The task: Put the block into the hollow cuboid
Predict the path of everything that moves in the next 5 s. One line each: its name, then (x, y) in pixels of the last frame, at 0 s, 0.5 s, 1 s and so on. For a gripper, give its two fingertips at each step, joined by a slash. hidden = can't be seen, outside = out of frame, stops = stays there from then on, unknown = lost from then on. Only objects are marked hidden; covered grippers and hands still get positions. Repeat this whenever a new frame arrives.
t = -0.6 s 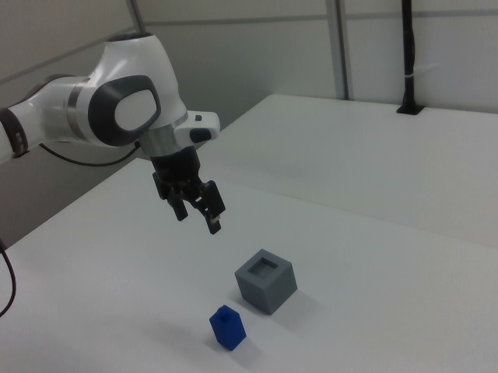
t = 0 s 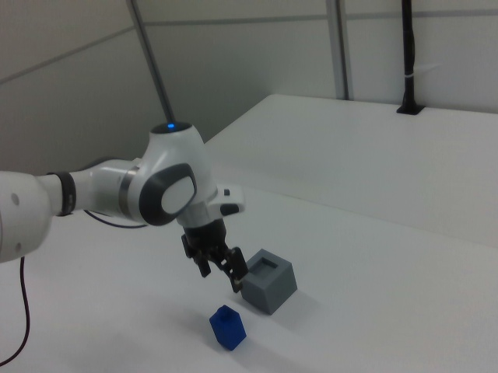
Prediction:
blue block: (228, 328) (228, 328) (228, 328) (233, 292) (239, 256) (246, 256) (252, 256) (257, 257) (253, 264) stops
gripper: (238, 288)/(209, 274) (240, 321)/(211, 306) (234, 330)/(215, 319) (230, 313)/(214, 305) (245, 259)/(228, 253) (261, 258)/(244, 252) (263, 257)/(247, 251) (261, 258)/(247, 250) (257, 264)/(242, 256) (258, 265)/(236, 251) (235, 229)/(207, 214)

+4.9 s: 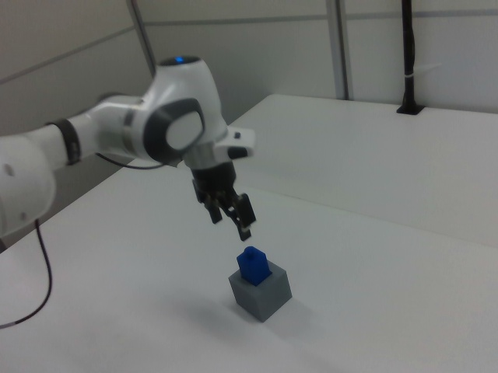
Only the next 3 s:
gripper: (246, 239)/(220, 223) (213, 218)/(182, 205) (218, 224)/(187, 210) (215, 227)/(185, 213) stops

